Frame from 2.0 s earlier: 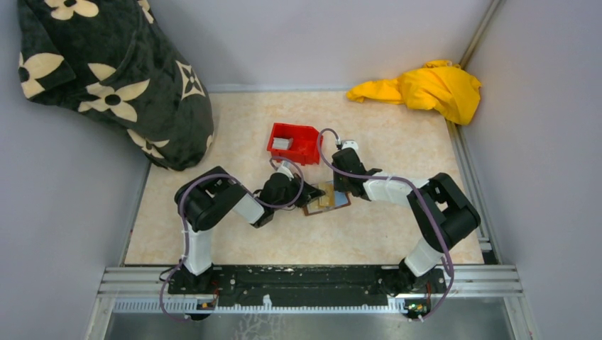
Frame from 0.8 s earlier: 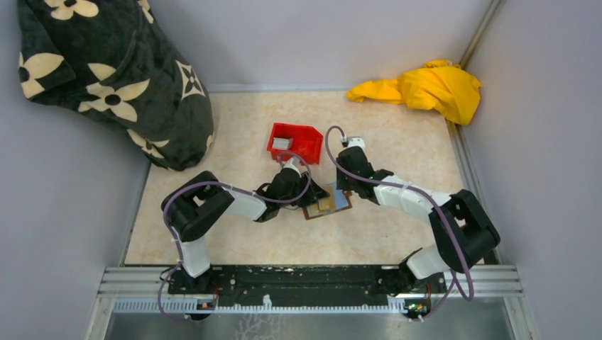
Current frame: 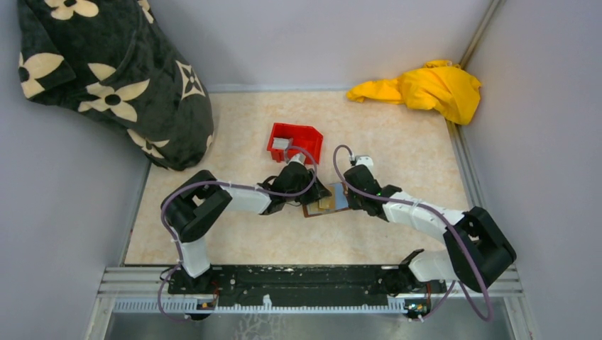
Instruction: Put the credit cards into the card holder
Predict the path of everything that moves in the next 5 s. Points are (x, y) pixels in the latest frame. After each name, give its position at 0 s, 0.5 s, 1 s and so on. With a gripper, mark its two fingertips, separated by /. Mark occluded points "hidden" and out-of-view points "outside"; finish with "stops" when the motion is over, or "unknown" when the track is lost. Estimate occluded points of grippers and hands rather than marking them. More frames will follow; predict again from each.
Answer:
brown card holder: (325, 198) (325, 198) (325, 198) (325, 199) (323, 199) (322, 201) (315, 207) (312, 208) (307, 209) (301, 212) (293, 214)
gold credit card: (323, 198) (323, 198) (325, 198) (325, 199) (325, 199) (325, 200) (318, 206) (315, 207) (311, 208) (305, 211) (298, 213)
robot's left gripper: (322, 196)/(329, 193) (324, 197)/(332, 194) (323, 199)/(333, 196) (322, 201)/(334, 199) (322, 202)/(335, 200) (318, 204)/(332, 202) (312, 208)/(329, 206) (309, 208)/(327, 207) (303, 210)/(328, 208) (299, 212)/(324, 210) (290, 214)/(315, 213)
robot's right gripper: (352, 200)/(355, 199) (349, 201)/(352, 201) (348, 201)/(351, 201) (347, 201)/(350, 201) (346, 203)/(349, 203) (342, 206)/(345, 206) (340, 208)/(343, 207) (337, 207)/(340, 207) (334, 205)/(337, 205) stops

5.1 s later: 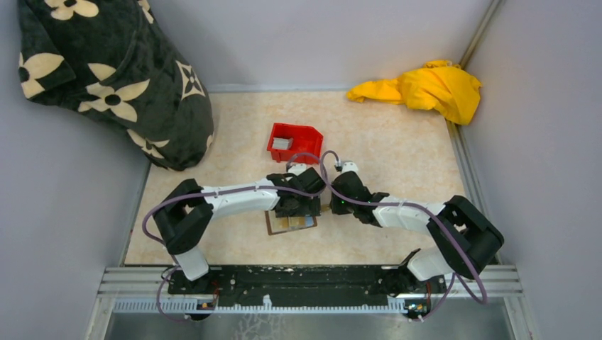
brown card holder: (291, 215) (289, 208) (286, 209) (284, 210) (282, 210) stops
robot's left gripper: (289, 214)/(314, 213) (288, 203)/(314, 200) (274, 210)/(299, 207) (267, 210)/(282, 207) (275, 212)/(275, 212) (274, 213)/(274, 213) (275, 213)/(275, 213) (276, 213)/(276, 213) (278, 211)/(278, 211) (273, 207)/(273, 207) (273, 206)/(273, 206)
robot's right gripper: (331, 204)/(334, 204) (329, 204)/(332, 204) (328, 205)/(331, 204) (326, 206)/(329, 205) (324, 209)/(325, 208) (323, 209)/(327, 208) (316, 207)/(321, 206) (314, 206)/(319, 204) (312, 206)/(317, 204) (306, 203)/(311, 201) (302, 208)/(303, 207)

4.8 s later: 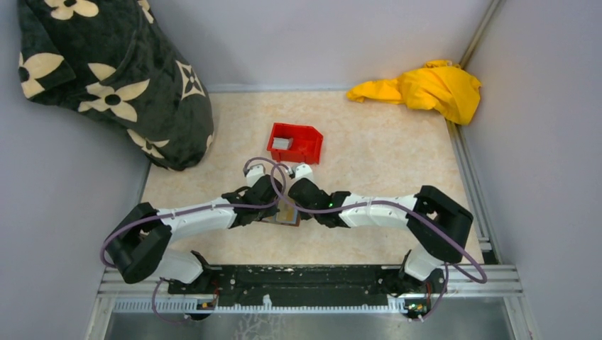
robot's left gripper: (273, 206)/(273, 206) (275, 205)/(275, 205) (276, 206)/(276, 206) (278, 205)/(278, 205) (280, 204)/(280, 204) (280, 204)/(280, 204) (275, 190)/(282, 188) (262, 174)/(274, 167) (264, 171)/(274, 162) (266, 169)/(274, 162) (269, 169)/(275, 162)
robot's right gripper: (300, 206)/(303, 205) (303, 208)/(303, 208) (304, 211)/(304, 211) (303, 211)/(303, 211) (303, 210)/(303, 210) (305, 208)/(305, 208) (303, 201)/(305, 200) (308, 173)/(319, 169) (300, 162)/(309, 155) (301, 157)/(310, 149) (301, 144)/(312, 135)

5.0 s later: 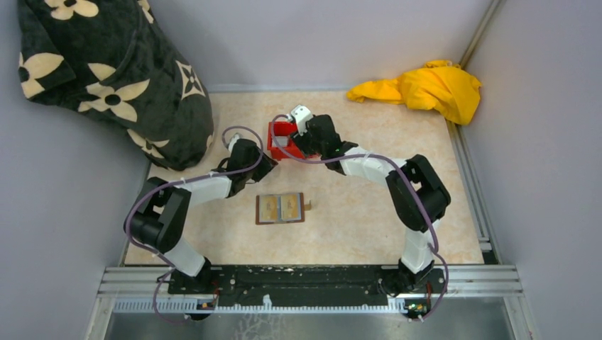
robot's right gripper: (301, 143)/(312, 134) (298, 145)/(307, 136) (296, 153)/(305, 144) (296, 160)/(305, 152) (281, 142)/(290, 134) (276, 137)/(283, 130) stops

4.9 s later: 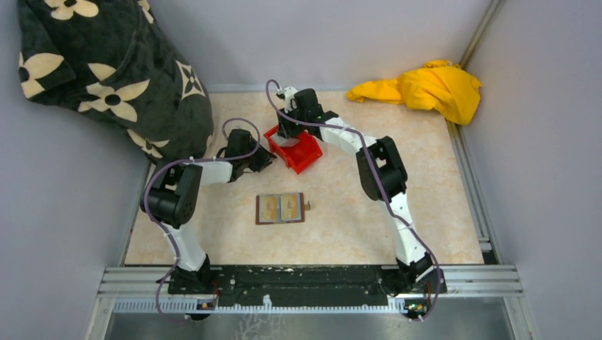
black credit card: hidden hidden hidden hidden hidden hidden (293, 134) (295, 141) hidden (291, 178) (287, 183)
robot's left gripper: (271, 160)/(275, 156) (272, 158)/(275, 154) (273, 158)/(276, 154) (273, 158)/(276, 154) (273, 158)/(276, 154) (273, 158)/(276, 154) (269, 154)/(274, 149) (267, 150)/(273, 142) (278, 162)/(283, 151) (280, 178)/(285, 164) (285, 184)/(290, 171)
robot's right gripper: (278, 134)/(283, 132) (277, 135)/(282, 132) (276, 136)/(282, 133) (276, 137)/(281, 134) (276, 137)/(281, 134) (280, 136)/(283, 134) (292, 127)/(292, 127) (299, 138)/(299, 138) (291, 171)/(291, 171) (289, 177)/(289, 177) (283, 181)/(283, 181)

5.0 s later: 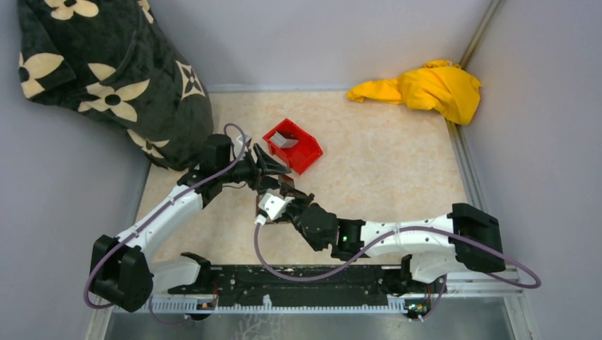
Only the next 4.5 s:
black credit card: (287, 183) (287, 183) (289, 178) (292, 176) (293, 177) (296, 178) (299, 178) (304, 183) (302, 189) (304, 198)
robot's left gripper: (285, 184)/(290, 171) (289, 179)/(289, 179) (289, 174)/(289, 174) (294, 174)/(294, 174) (296, 175)/(296, 175) (298, 176)/(298, 176) (302, 178)/(302, 178) (293, 177)/(293, 174) (271, 189)/(274, 186) (264, 203)/(266, 201)
robot's right gripper: (282, 182)/(282, 182) (280, 185)/(280, 185) (292, 191)/(300, 184) (308, 173)/(319, 171) (314, 172)/(321, 173) (304, 176)/(309, 176) (304, 177)/(304, 177) (309, 180)/(309, 180) (305, 186)/(305, 186) (307, 196)/(307, 196)

